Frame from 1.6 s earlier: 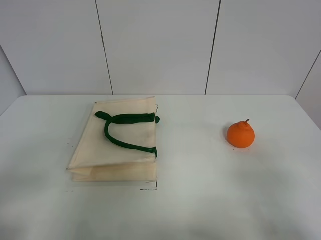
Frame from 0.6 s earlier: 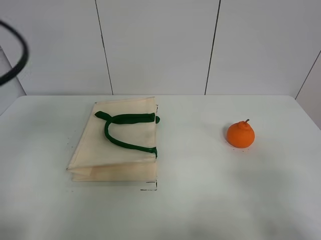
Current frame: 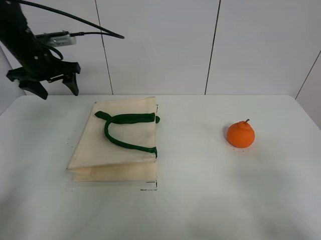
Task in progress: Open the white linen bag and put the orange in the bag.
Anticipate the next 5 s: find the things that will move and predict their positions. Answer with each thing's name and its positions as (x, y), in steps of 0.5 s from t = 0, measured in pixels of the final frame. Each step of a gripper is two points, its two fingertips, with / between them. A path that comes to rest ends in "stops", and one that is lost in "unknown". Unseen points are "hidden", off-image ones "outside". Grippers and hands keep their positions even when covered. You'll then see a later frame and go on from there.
white linen bag with green handles: (117, 141) (117, 141) (117, 141) (117, 141) (117, 140) (115, 132) (116, 126) stops
orange: (241, 134) (241, 134) (241, 134) (241, 134) (241, 134) (241, 134) (241, 134) (241, 134) (240, 134) (233, 103) (197, 75)
left gripper: (45, 99)/(77, 95) (67, 116)/(96, 114) (89, 133)/(115, 133) (98, 126)/(114, 125) (101, 106)/(104, 106) (93, 52)/(97, 53) (89, 32)/(93, 33) (88, 29)/(92, 31) stops
right gripper: outside outside outside outside outside outside (271, 124)/(316, 121) (258, 128)/(295, 126) (239, 135)/(263, 134) (228, 106)/(246, 103) (196, 78)/(211, 74)

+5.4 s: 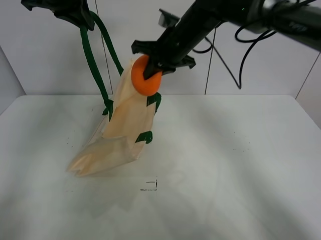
white linen bag with green handles: (118, 125) (118, 125) (122, 129) (122, 128) (122, 127) (122, 127) (122, 127) (122, 127) (122, 127) (122, 127) (124, 132)
orange: (146, 76) (132, 106) (119, 135) (118, 134) (117, 134) (117, 134) (117, 134) (117, 134) (117, 134) (117, 134) (119, 137)
left gripper: (88, 29)/(92, 31) (88, 29)/(93, 31) (89, 30)/(93, 31) (89, 30)/(93, 31) (89, 29)/(93, 31) (89, 29)/(93, 31) (89, 29)/(93, 31) (89, 29)/(93, 31) (89, 29)/(93, 31) (89, 29)/(93, 31) (93, 47)/(97, 48)
right gripper: (145, 79)/(160, 74) (130, 108)/(146, 105) (124, 112)/(153, 112) (165, 105)/(194, 100) (213, 96)/(243, 92) (225, 96)/(254, 95) (255, 128)/(295, 127) (298, 197)/(320, 197) outside outside outside

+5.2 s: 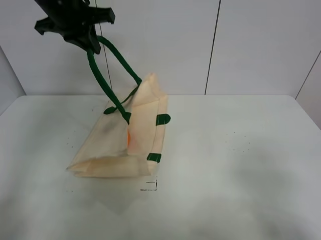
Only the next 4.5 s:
white linen bag with green handles: (124, 134) (125, 140) stops
left gripper: (94, 53)/(98, 54) (119, 104)/(125, 105) (96, 102)/(120, 101) (72, 97)/(100, 95) (51, 95)/(79, 93) (22, 119)/(57, 116) (3, 181)/(9, 174) outside outside outside

